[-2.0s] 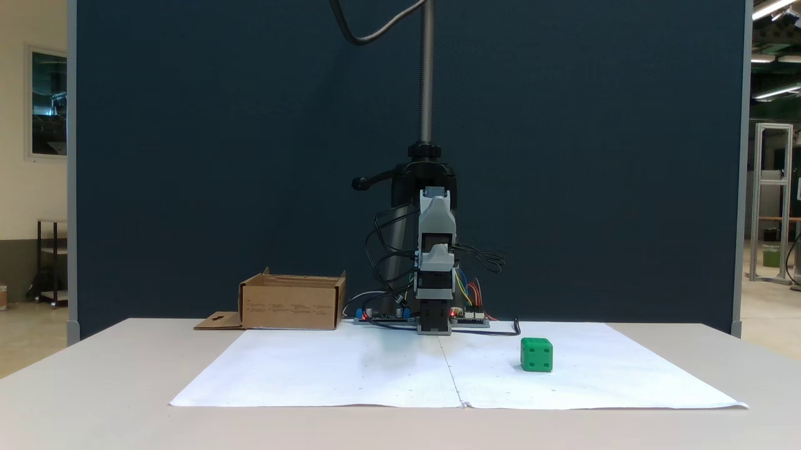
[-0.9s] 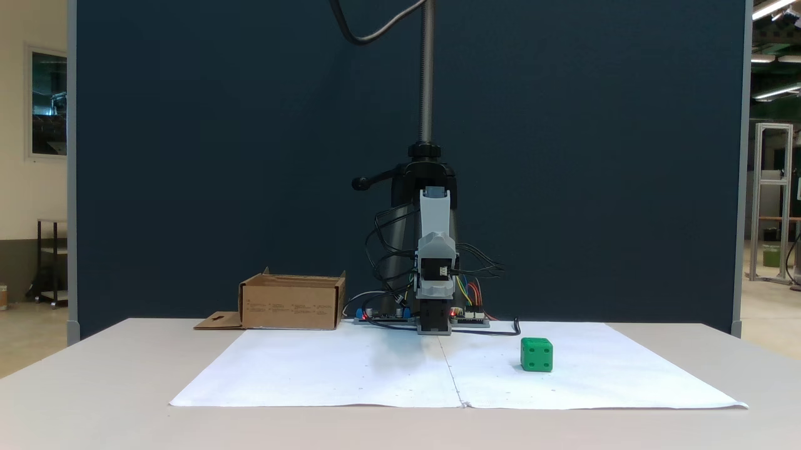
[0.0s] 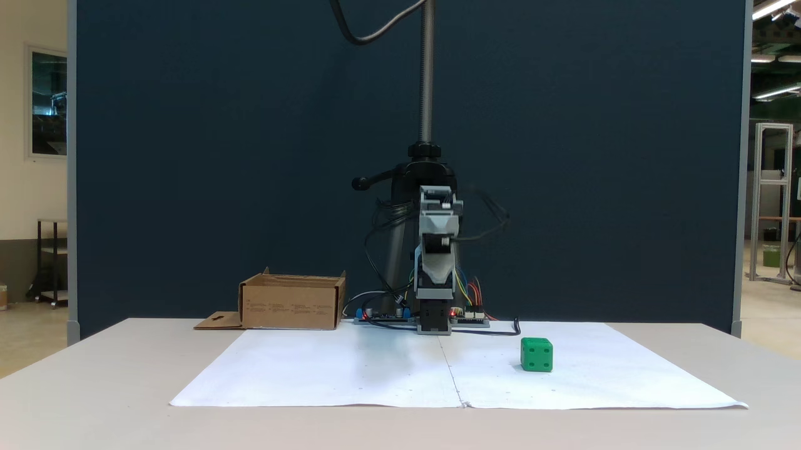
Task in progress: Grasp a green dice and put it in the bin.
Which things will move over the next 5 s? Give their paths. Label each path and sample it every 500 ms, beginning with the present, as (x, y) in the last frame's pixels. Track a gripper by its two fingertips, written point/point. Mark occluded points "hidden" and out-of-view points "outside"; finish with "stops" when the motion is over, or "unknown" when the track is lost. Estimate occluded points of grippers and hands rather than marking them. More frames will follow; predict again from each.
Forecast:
gripper: (444, 178)/(445, 221) (461, 169)/(453, 209) (523, 249)/(492, 265) (539, 252)/(506, 268) (554, 256)/(516, 271) (581, 285)/(539, 294) (592, 314)/(548, 320) (607, 312)/(564, 321) (615, 331)/(571, 339) (621, 346)/(576, 353) (621, 365)/(576, 369)

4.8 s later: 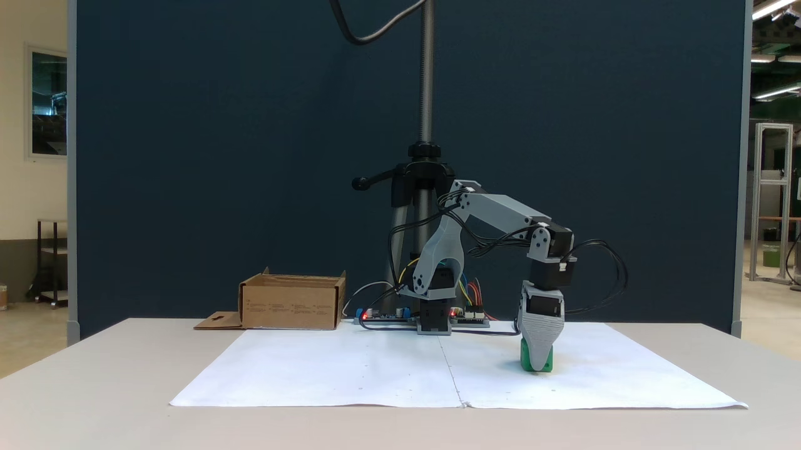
green dice: (537, 355) (537, 355) (535, 354) (528, 350) (521, 345) (414, 313) (321, 282) (297, 257) (300, 260) (289, 291) hidden
gripper: (621, 360)/(577, 365) (621, 365)/(576, 369) (614, 369)/(573, 372) (606, 371)/(574, 374) (587, 364)/(563, 367) (437, 315)/(422, 323) (258, 263)/(271, 277) (245, 231)/(258, 244) (262, 231)/(270, 243) (251, 243)/(263, 261) (245, 224)/(257, 246)

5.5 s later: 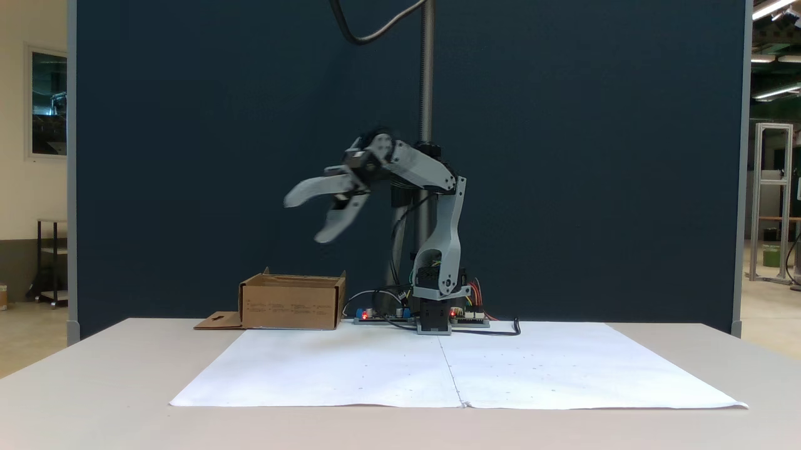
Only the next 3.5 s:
gripper: (259, 162)/(275, 197) (398, 164)/(401, 206) (448, 213)/(449, 253) (446, 225)/(448, 265) (444, 214)/(447, 252) (440, 176)/(444, 204) (439, 172)/(442, 198) (437, 172)/(439, 199)

